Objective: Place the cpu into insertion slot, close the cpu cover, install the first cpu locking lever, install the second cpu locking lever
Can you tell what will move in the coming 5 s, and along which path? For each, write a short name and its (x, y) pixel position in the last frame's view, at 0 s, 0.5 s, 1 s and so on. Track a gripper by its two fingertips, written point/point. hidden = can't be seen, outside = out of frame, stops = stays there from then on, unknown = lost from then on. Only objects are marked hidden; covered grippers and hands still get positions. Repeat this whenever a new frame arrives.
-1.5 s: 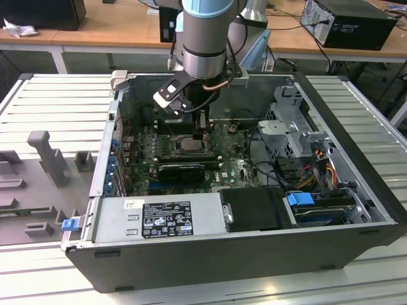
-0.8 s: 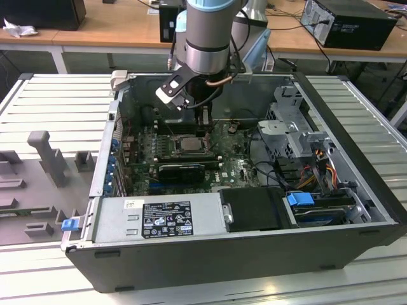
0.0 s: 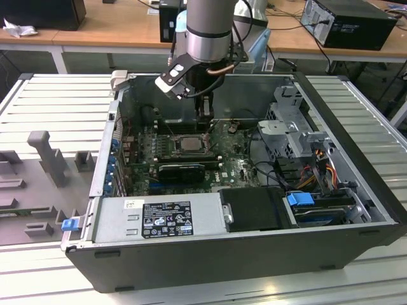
gripper: (201, 129)/(201, 129) (201, 127)/(201, 127) (203, 127)/(203, 126) (204, 127)/(204, 126) (205, 127)/(205, 126) (205, 127)/(205, 126) (206, 127)/(205, 126) (209, 126)/(209, 126) (210, 123)/(210, 123) (212, 122)/(212, 122) (217, 122)/(216, 122)

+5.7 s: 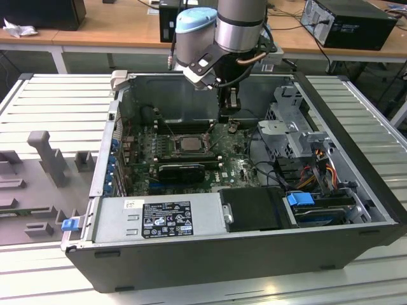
gripper: (223, 123)/(223, 123) (225, 124)/(225, 124) (228, 126)/(228, 125) (229, 127)/(229, 126) (231, 129)/(231, 128) (230, 130)/(230, 129) (227, 130)/(227, 129) (225, 130)/(225, 129) (222, 130)/(222, 129) (220, 130)/(220, 129) (217, 130)/(217, 130)

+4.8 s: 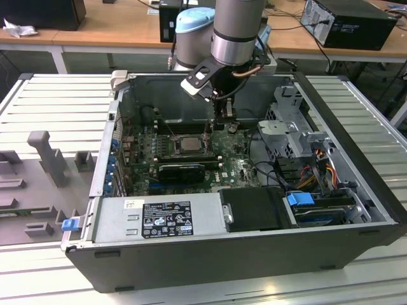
metal CPU socket cover: (207, 132) (205, 132) (197, 139) (191, 143) stops
gripper: (218, 130)/(218, 130) (216, 130)/(216, 130) (214, 130)/(214, 130) (213, 131)/(213, 131) (207, 134)/(207, 134) (200, 134)/(200, 134) (198, 135)/(197, 134) (195, 135)/(195, 135) (194, 135)/(194, 135) (194, 131)/(194, 131) (195, 123)/(195, 123)

